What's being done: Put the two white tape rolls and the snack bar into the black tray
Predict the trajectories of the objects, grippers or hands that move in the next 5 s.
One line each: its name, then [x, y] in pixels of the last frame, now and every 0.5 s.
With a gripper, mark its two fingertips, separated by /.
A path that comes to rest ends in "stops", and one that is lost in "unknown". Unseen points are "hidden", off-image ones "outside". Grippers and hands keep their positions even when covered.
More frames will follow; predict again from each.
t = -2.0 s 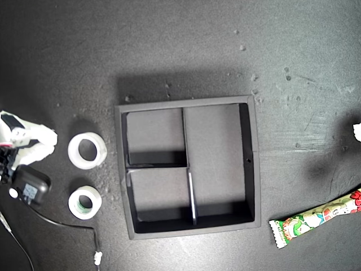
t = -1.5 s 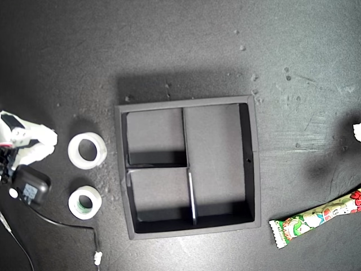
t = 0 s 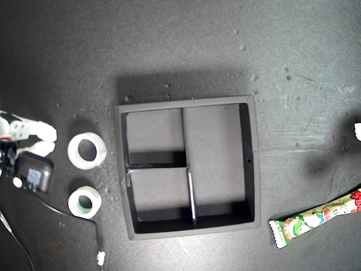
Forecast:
large white tape roll: [87, 151] [87, 151] [88, 151] [85, 148] [85, 144] [102, 147] [129, 155] hidden hidden hidden [167, 136]
robot's left gripper: [52, 142]/[52, 141] [86, 165]/[89, 160] [78, 176]/[88, 167] [72, 162]/[83, 153] [80, 154]/[81, 153] [86, 160]/[87, 159] [116, 170]/[117, 169] [135, 164]/[136, 163] [151, 156]/[152, 155] [147, 153]/[159, 143] [123, 179]/[137, 166]
robot's right gripper: [360, 137]/[360, 137] [341, 139]/[341, 139] [332, 139]/[332, 139] [332, 166]/[332, 165] outside [320, 210]/[316, 182] [313, 164]/[318, 127] [285, 213]/[259, 187] outside/[323, 248] [340, 258]/[336, 226] [325, 240]/[322, 209]

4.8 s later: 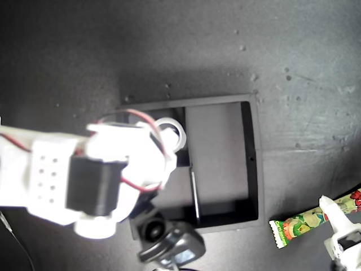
small white tape roll: hidden hidden [85, 202] [85, 202] [85, 202] [84, 200] [82, 199] [108, 208] [150, 200] [163, 200] [168, 204]
green wrapped snack bar: [323, 215] [325, 219] [324, 222] [311, 200] [295, 159] [278, 145] [246, 134] [219, 147] [214, 153] stops
robot's left gripper: [141, 164]/[155, 151] [90, 212]/[101, 202] [65, 236]/[73, 230] [63, 220]/[70, 214] [70, 220]/[78, 213] [75, 214]/[83, 207] [76, 203]/[78, 201] [102, 214]/[104, 213] [144, 207]/[146, 206] [163, 216]/[168, 213] [139, 223]/[149, 217]
robot's right gripper: [330, 247]/[327, 215] [319, 234]/[317, 209] [327, 231]/[327, 229] [307, 215]/[309, 213] [283, 155]/[282, 153] [267, 166]/[265, 165] [226, 142]/[224, 142] [232, 153]/[211, 152] [280, 200]/[280, 199] [333, 153]/[333, 153] outside

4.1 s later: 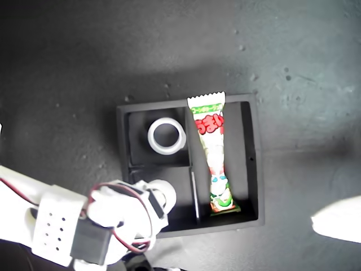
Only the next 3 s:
small white tape roll: [159, 197] [164, 201] [169, 205] [173, 208] stops
robot's left gripper: [148, 205]/[150, 204] [163, 219]/[174, 212] [127, 218]/[129, 216] [49, 153]/[49, 152] [57, 147]/[57, 147] [61, 149]/[61, 149] [50, 146]/[50, 146]
robot's right gripper: [304, 217]/[304, 216] [339, 148]/[339, 148] outside outside [349, 137]/[349, 137] [360, 136]/[360, 136] [360, 136]/[360, 136]

